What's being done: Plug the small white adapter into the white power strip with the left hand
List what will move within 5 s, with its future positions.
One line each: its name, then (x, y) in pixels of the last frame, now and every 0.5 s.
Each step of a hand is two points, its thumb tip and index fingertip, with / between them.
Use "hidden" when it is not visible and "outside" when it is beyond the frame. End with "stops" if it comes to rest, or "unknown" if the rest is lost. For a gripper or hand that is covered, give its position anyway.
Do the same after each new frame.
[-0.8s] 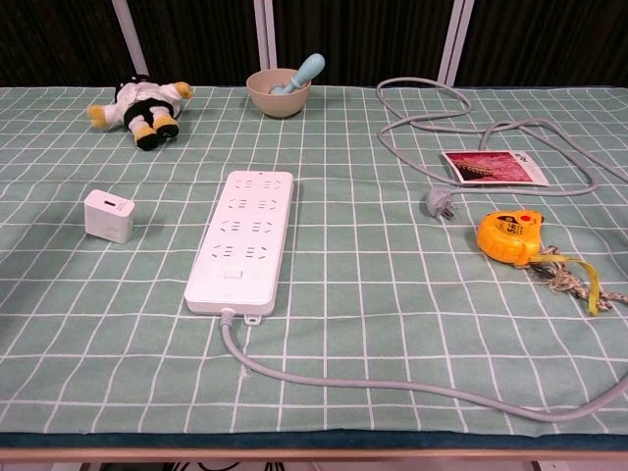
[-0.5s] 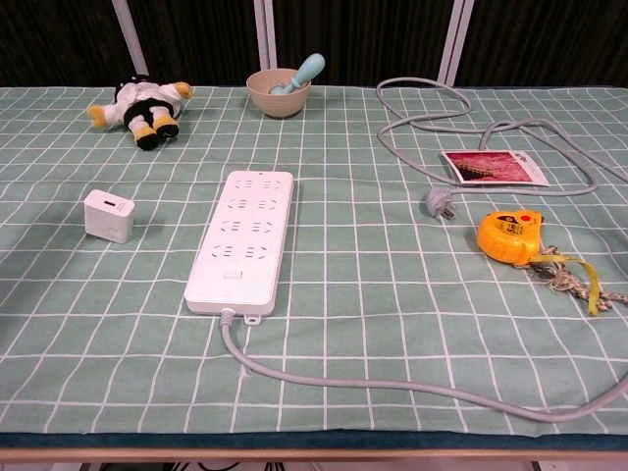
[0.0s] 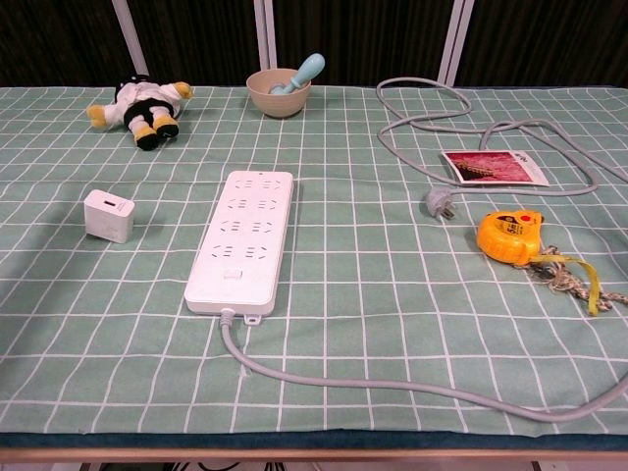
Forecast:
small white adapter: (109, 216) (109, 216) (109, 216) (109, 216) (133, 176) (201, 159) (226, 168) (242, 176) (247, 182) (243, 187) (236, 190)
white power strip: (241, 241) (241, 241) (241, 241) (241, 241) (241, 241) (241, 241) (241, 241) (241, 241) (241, 243) (236, 245) (229, 247)
left robot hand: outside (25, 212)/(68, 144) (67, 226)/(101, 172) (109, 239)/(133, 203) (147, 188)/(156, 166) (215, 165)/(222, 145) (240, 173)/(244, 154) (255, 179)/(259, 161) (260, 185)/(264, 167) (257, 191)/(261, 173) (250, 199)/(253, 176)

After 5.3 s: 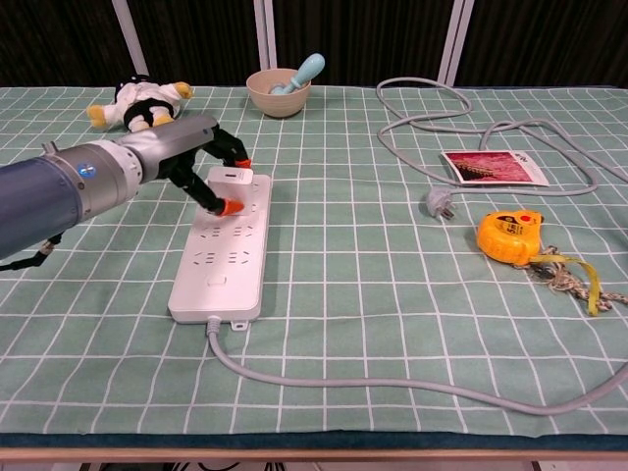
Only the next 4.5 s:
left robot hand: (241, 206)/(244, 175) (240, 172)/(255, 119) (272, 136)/(268, 104) (303, 127)/(276, 115) (294, 131)/(268, 120) (283, 137)/(257, 124) (273, 143)/(246, 130) (272, 146)/(246, 133) (265, 147)/(240, 135) (227, 86)/(215, 69)

